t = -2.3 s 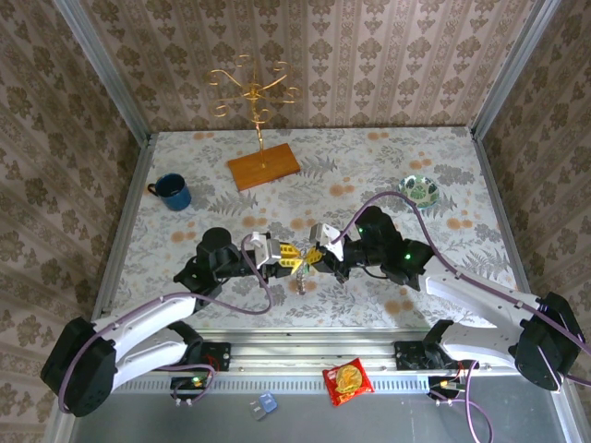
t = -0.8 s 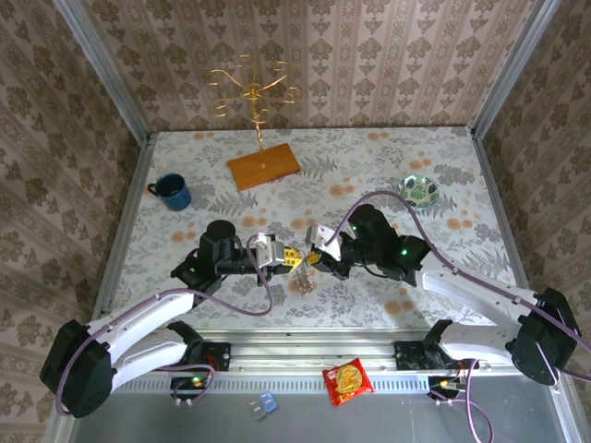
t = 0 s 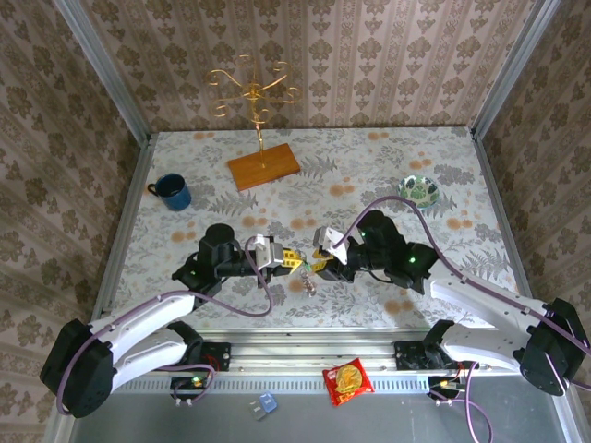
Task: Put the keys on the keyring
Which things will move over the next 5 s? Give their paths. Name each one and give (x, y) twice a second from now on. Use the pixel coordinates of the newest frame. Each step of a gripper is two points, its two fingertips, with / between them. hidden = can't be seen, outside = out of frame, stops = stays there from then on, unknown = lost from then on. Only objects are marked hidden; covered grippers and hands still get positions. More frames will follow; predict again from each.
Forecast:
large flat metal keyring: (306, 274) (302, 273) (298, 272) (301, 272) (303, 274) (303, 274) (302, 274) (300, 272) (297, 271) (267, 273) (257, 274)
key with green tag: (307, 268) (305, 265) (305, 265) (308, 263) (311, 262) (307, 264) (305, 263) (299, 262) (292, 261) hidden hidden
robot's left gripper: (301, 261)/(301, 261) (301, 259)/(301, 259) (301, 258)/(301, 259) (300, 259)/(300, 259) (300, 261)/(300, 261) (300, 261)/(300, 261) (299, 262)/(299, 262) (299, 261)/(299, 264) (267, 221)/(281, 239) (202, 202)/(224, 206) (200, 206)/(222, 209)
robot's right gripper: (312, 267)/(314, 256) (306, 271)/(308, 260) (301, 272)/(305, 261) (306, 263)/(307, 262) (311, 263)/(311, 262) (307, 266)/(307, 265) (306, 263)/(306, 262) (311, 261)/(311, 260) (307, 253)/(307, 252) (254, 261)/(254, 260) (289, 251)/(289, 250)

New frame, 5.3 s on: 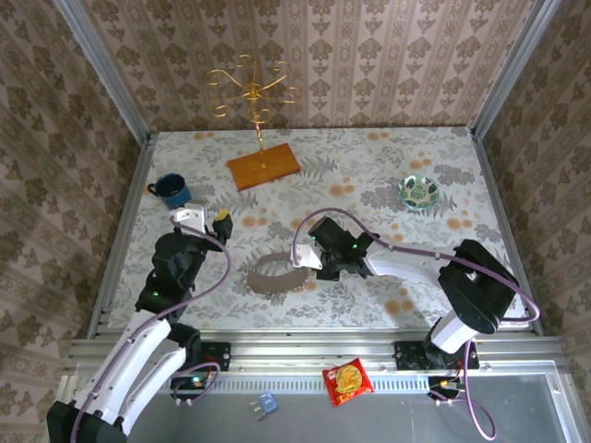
robot's left gripper: (203, 207)/(225, 210) (209, 208)/(230, 212) (226, 211)/(244, 217) (254, 222)/(270, 232) (254, 222)/(269, 231) (254, 223)/(270, 232) (253, 222)/(269, 231) stops
robot's right gripper: (314, 264)/(314, 263) (335, 275)/(334, 268) (322, 247)/(329, 235) (311, 248)/(322, 242) (310, 263)/(321, 258) (309, 273)/(319, 268) (310, 273)/(319, 267) (314, 266)/(321, 260) (310, 263)/(321, 263) (308, 263)/(317, 266) (311, 266)/(317, 268)

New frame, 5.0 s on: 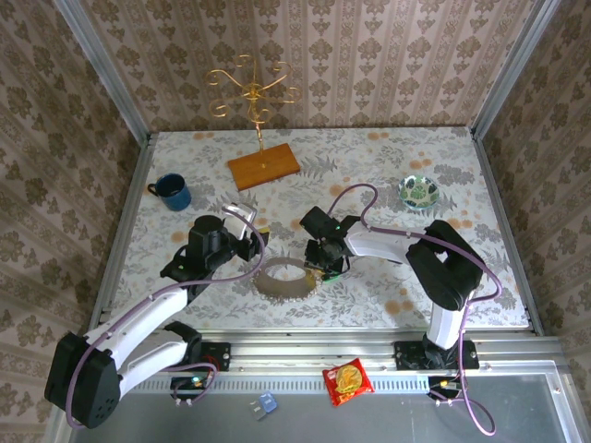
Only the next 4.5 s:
large flat metal keyring: (285, 279) (286, 279) (284, 277) (292, 264) (295, 260) (301, 269) (296, 273) (302, 271) (302, 273) (297, 279)
key with green tag: (331, 276) (331, 276) (330, 276) (322, 263) hidden hidden hidden hidden hidden hidden
robot's left gripper: (250, 220)/(267, 229) (251, 220)/(267, 229) (247, 217)/(264, 226) (248, 213)/(262, 225) (271, 230)/(276, 242) (287, 240)/(290, 254) (296, 249)/(296, 259) (297, 254)/(297, 254) (291, 235)/(293, 250) (284, 249)/(285, 258)
robot's right gripper: (311, 266)/(317, 268) (313, 268)/(315, 269) (310, 264)/(310, 264) (298, 238)/(299, 238) (297, 242)/(298, 242) (297, 252)/(297, 251) (296, 254)/(296, 253) (297, 259)/(297, 258) stops

